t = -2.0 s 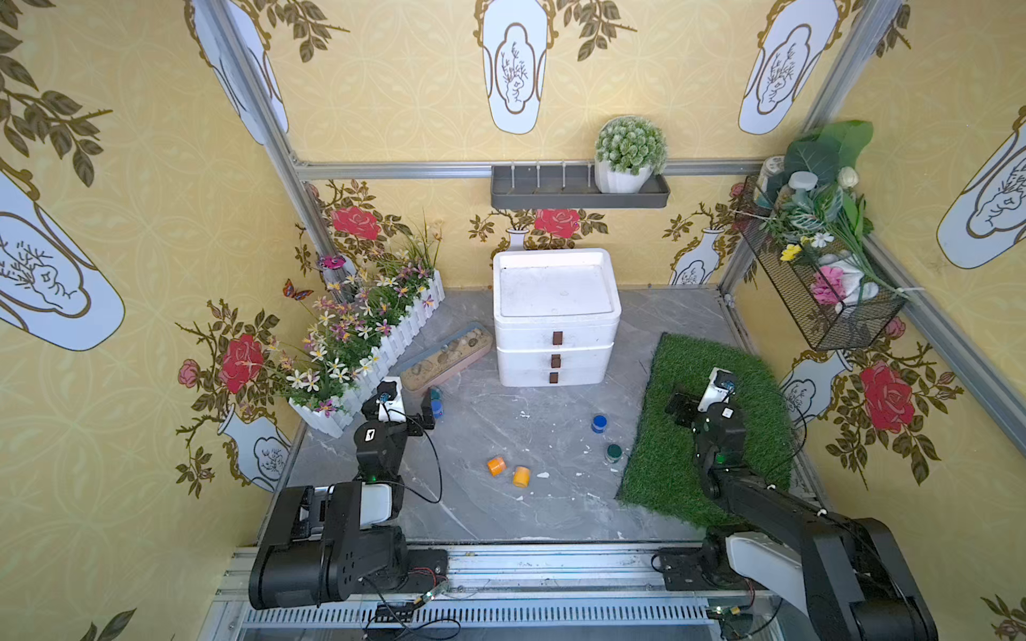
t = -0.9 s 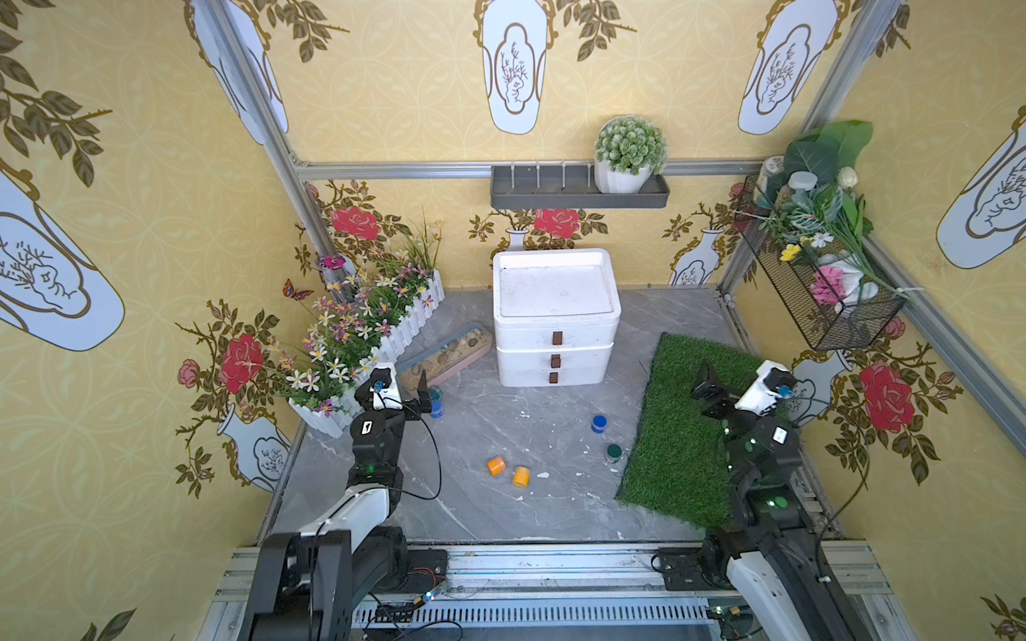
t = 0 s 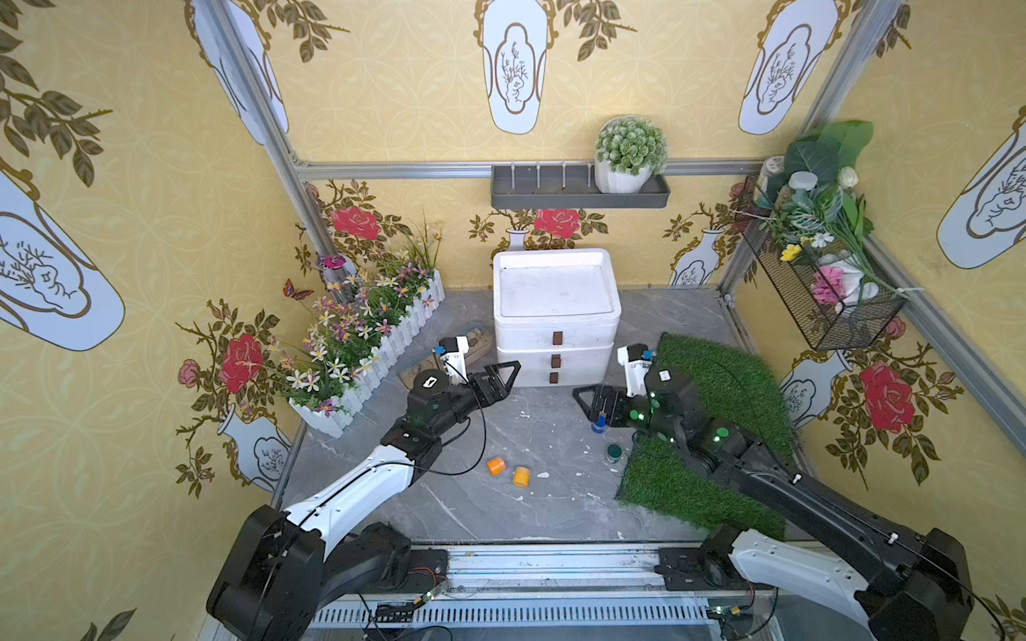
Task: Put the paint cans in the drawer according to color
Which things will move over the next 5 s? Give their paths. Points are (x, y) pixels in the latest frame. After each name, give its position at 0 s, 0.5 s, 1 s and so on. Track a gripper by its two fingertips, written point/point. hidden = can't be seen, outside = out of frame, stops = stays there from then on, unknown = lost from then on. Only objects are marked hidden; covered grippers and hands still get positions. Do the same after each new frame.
white drawer with brown handle: (556, 314) (556, 314) (556, 314) (556, 314) (556, 314) (556, 312) (558, 326) (559, 342) stops
robot's left gripper: (497, 372)/(519, 364) (477, 331)/(502, 317) (477, 337)/(499, 321) (470, 340)/(493, 323) (468, 341)/(489, 324) (466, 338)/(488, 321) (467, 344)/(488, 326) (469, 343)/(488, 329) (470, 355)/(488, 344) (470, 382)/(493, 374) (453, 426)/(475, 405)
robot's right gripper: (574, 392)/(605, 394) (609, 338)/(634, 357) (558, 351)/(585, 362) (550, 331)/(565, 336) (548, 334)/(563, 337) (557, 336)/(558, 337) (564, 354)/(565, 354) (563, 373)/(564, 373) (578, 390)/(595, 389) (617, 448)/(643, 456) (597, 451)/(628, 453)

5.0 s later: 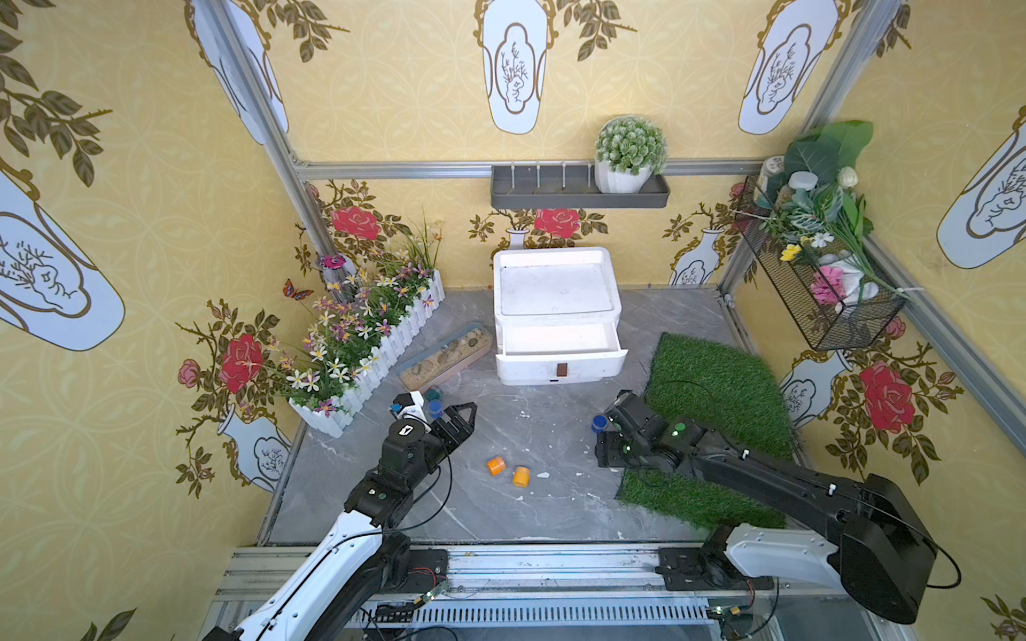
robot's left gripper: (453, 426)/(475, 405) (439, 400)/(465, 380) (422, 397)/(453, 378) (424, 396)/(456, 377) (420, 384)/(452, 366) (422, 379)/(455, 362) (427, 385)/(460, 369) (429, 377)/(464, 363) (419, 391)/(450, 382) stops
robot's right gripper: (597, 451)/(628, 453) (599, 445)/(625, 445) (596, 448)/(616, 448) (605, 456)/(617, 455) (623, 428)/(636, 428) (597, 332)/(611, 334) (589, 338)/(605, 339) (592, 327)/(614, 328) (642, 407)/(665, 415) (635, 399)/(657, 408) (635, 396)/(657, 405)

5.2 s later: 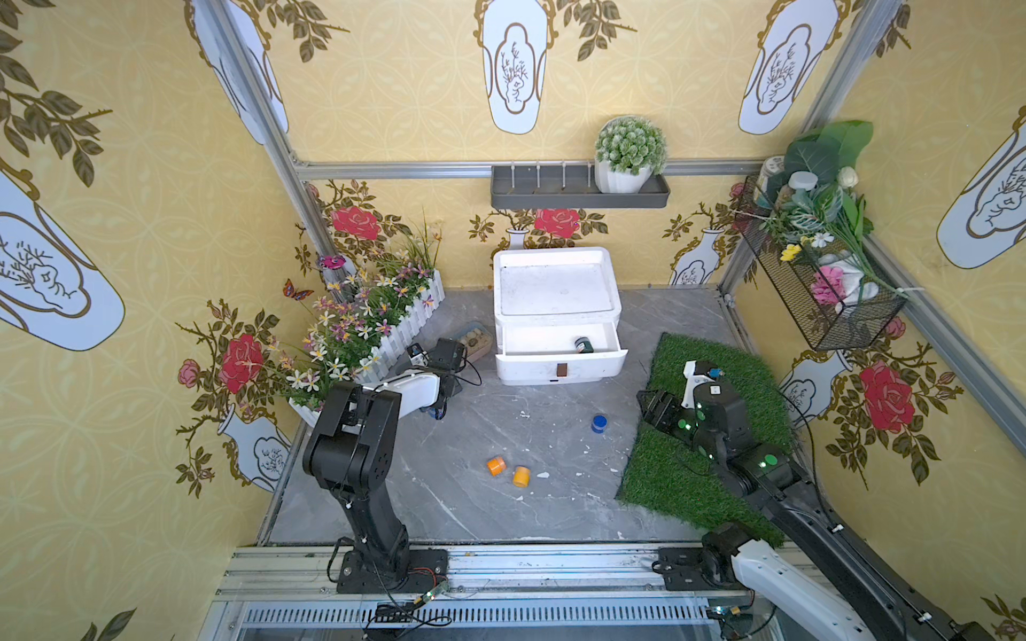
white drawer with brown handle: (559, 345) (559, 345) (559, 345) (559, 345) (559, 345) (559, 345) (559, 345) (559, 345) (559, 334) (557, 319) (556, 314)
robot's left gripper: (423, 396)/(444, 384) (427, 391)/(440, 384) (438, 375)/(450, 366) (495, 315)/(505, 306) (544, 317)/(559, 312) (542, 325)/(562, 320) (466, 351)/(498, 349) (456, 388)/(483, 380) (457, 384)/(485, 376) stops
robot's right gripper: (638, 394)/(660, 404) (644, 390)/(665, 401) (642, 390)/(663, 400) (638, 390)/(658, 400) (642, 392)/(661, 402) (642, 394)/(661, 404) (572, 404)/(591, 404) (562, 382)/(579, 382) (566, 358)/(583, 360) (561, 334)/(577, 338) (560, 327)/(576, 332)

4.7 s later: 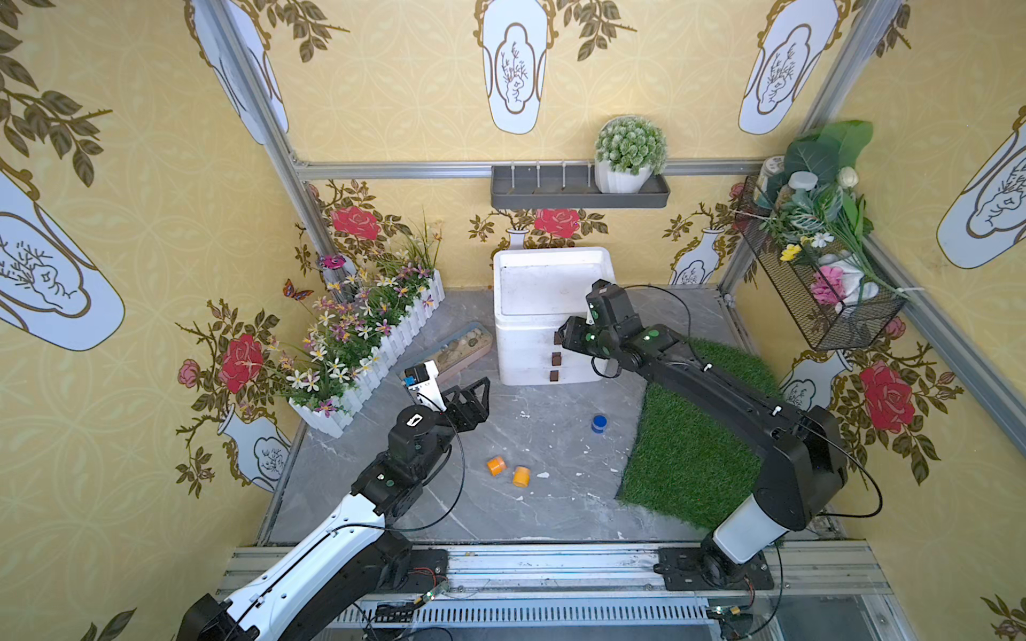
robot's right gripper: (560, 330)/(576, 335) (564, 336)/(580, 341) (546, 379)/(561, 385) (547, 361)/(563, 366) (555, 360)/(560, 361) (562, 368)/(563, 368) (558, 382)/(574, 386) (548, 355)/(569, 357) (553, 350)/(565, 351) (559, 353)/(560, 354) (574, 377)/(575, 377)

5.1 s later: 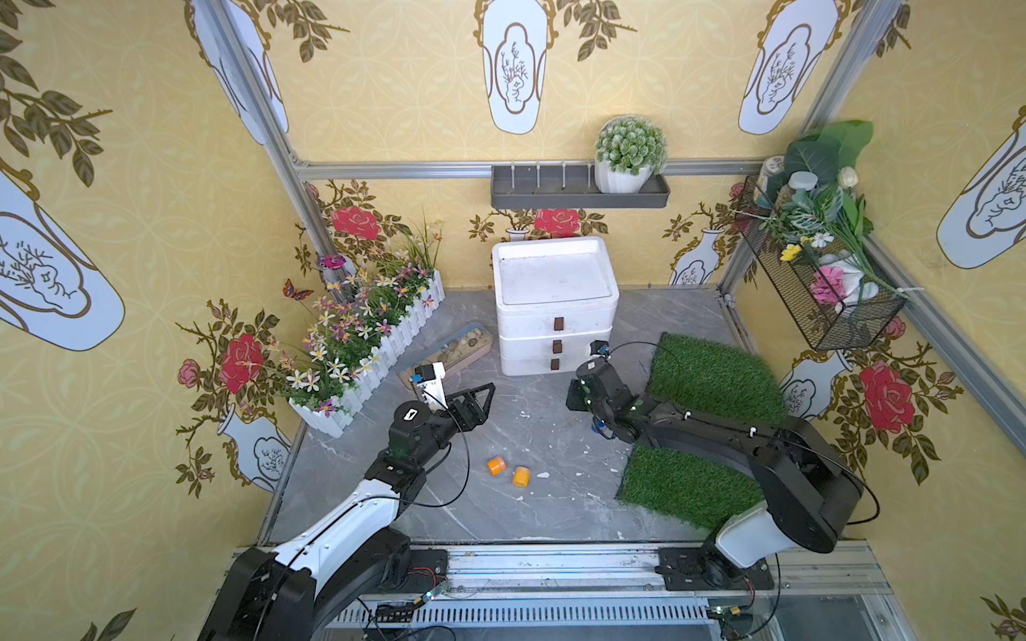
robot's left gripper: (472, 391)/(494, 386) (538, 379)/(560, 376) (540, 362)/(561, 358) (545, 348)/(562, 346) (553, 343)/(557, 342) (553, 350)/(554, 350) (550, 343)/(568, 341) (551, 340)/(566, 339) (557, 341)/(558, 341) (556, 347)/(557, 347) (558, 363)/(559, 363)
robot's right gripper: (576, 383)/(577, 383) (602, 366)/(621, 372) (625, 360)/(642, 367) (635, 354)/(650, 362) stops

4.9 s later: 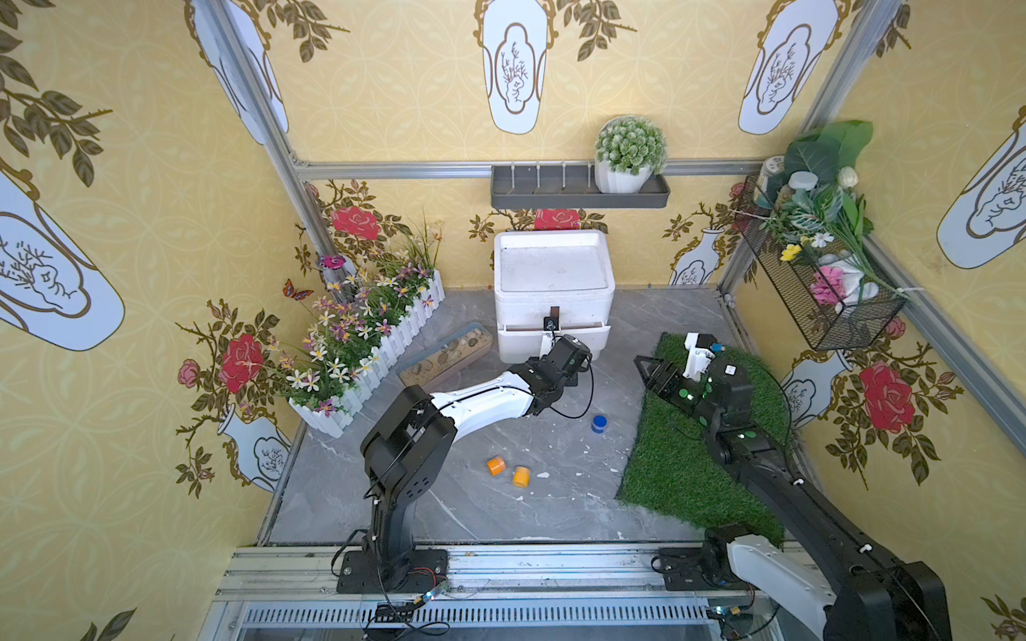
blue paint can: (598, 423) (598, 423) (598, 423) (598, 423) (598, 423) (598, 423) (598, 423) hidden hidden (572, 332) (581, 325)
robot's left gripper: (557, 359)/(558, 359) (562, 384)/(570, 384) (521, 390)/(556, 396) (451, 418)/(485, 407) (440, 403)/(475, 391) (440, 399)/(475, 388) (439, 396)/(474, 385) (426, 386)/(464, 377) stops
robot's right gripper: (636, 358)/(648, 366) (638, 356)/(651, 364) (613, 384)/(625, 391) (588, 425)/(619, 424) (582, 418)/(609, 416) (586, 422)/(607, 421) (593, 423)/(606, 422) (587, 367)/(600, 368) (575, 327)/(587, 329) (576, 326)/(596, 329) (602, 365)/(621, 369)

